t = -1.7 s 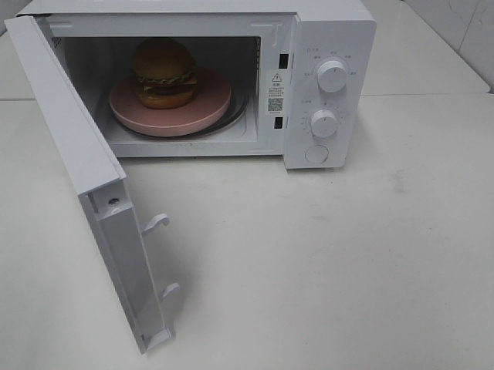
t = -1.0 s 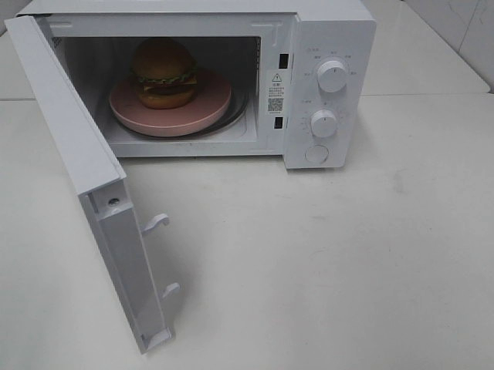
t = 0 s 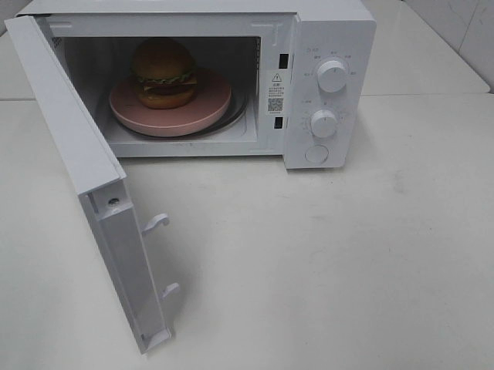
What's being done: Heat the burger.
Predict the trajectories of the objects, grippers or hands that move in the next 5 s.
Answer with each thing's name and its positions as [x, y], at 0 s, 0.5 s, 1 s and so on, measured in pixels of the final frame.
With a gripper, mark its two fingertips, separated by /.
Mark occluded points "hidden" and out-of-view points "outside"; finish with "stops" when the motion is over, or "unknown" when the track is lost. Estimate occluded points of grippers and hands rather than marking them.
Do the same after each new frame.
white microwave door: [88, 176] [88, 176] [88, 176] [88, 176] [88, 176] [88, 176] [88, 176] [88, 176] [90, 175] [109, 161] [149, 130]
left gripper: outside outside outside outside outside outside outside outside outside [67, 126]/[71, 134] [115, 111]/[120, 118]

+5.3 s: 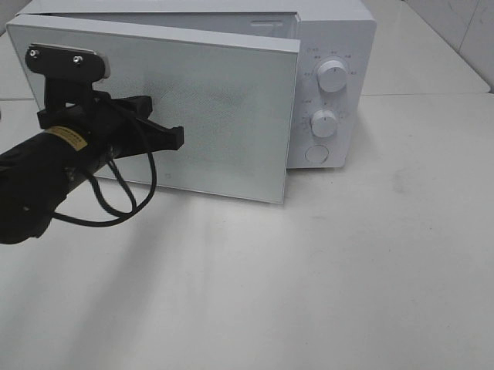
white microwave door: [164, 110] [164, 97] stops
left gripper: [144, 99]/[150, 104] [180, 85]/[187, 88] [201, 84]/[208, 88] [215, 83]/[223, 87] [193, 162]/[201, 158] [170, 240]/[180, 228] [19, 224]/[30, 211] outside outside outside outside

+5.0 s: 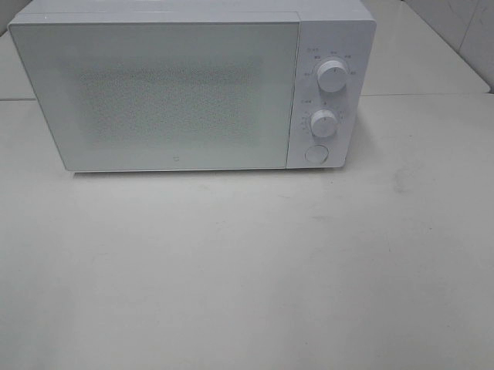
right gripper: outside outside outside outside outside [487, 139]/[488, 122] [450, 120]/[452, 105] [392, 94]/[395, 81] [352, 89]/[357, 79] [336, 106]/[342, 101] [324, 126]/[331, 124]

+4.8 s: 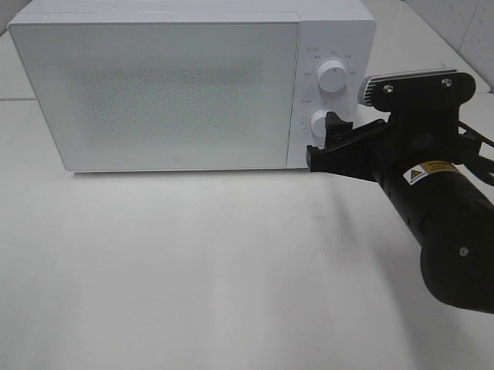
right gripper: [327, 118]/[334, 115] [318, 132]/[330, 131] [309, 124]/[337, 125] [303, 118]/[342, 120] [307, 119]/[339, 121] [311, 119]/[336, 122] [311, 119]/[336, 122] [312, 116]/[335, 126] [317, 112]/[331, 131] [320, 110]/[326, 134] [325, 110]/[321, 136]

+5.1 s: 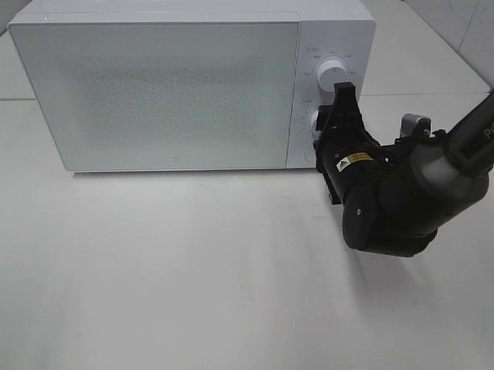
right gripper: [326, 110]/[320, 136] [329, 111]/[318, 136] [331, 112]/[316, 136] [331, 112]/[316, 136] [333, 110]/[320, 141] [337, 108]/[326, 148] [341, 106]/[332, 156] [333, 128]/[320, 162] [328, 165]/[312, 192] [330, 233]/[313, 266] [354, 234]/[335, 277]

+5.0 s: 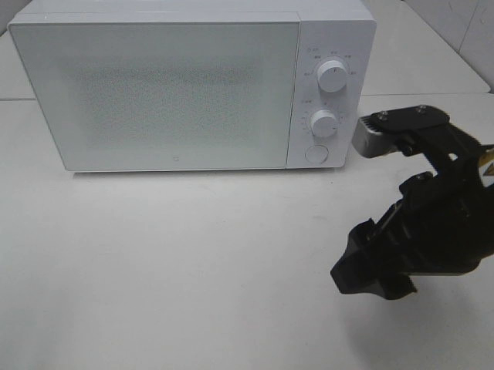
right gripper: [354, 234]/[335, 277] [439, 271]/[451, 299] outside outside outside outside outside [490, 100]/[492, 82] [447, 97]/[449, 81] [388, 97]/[390, 84] [349, 136]/[354, 126]

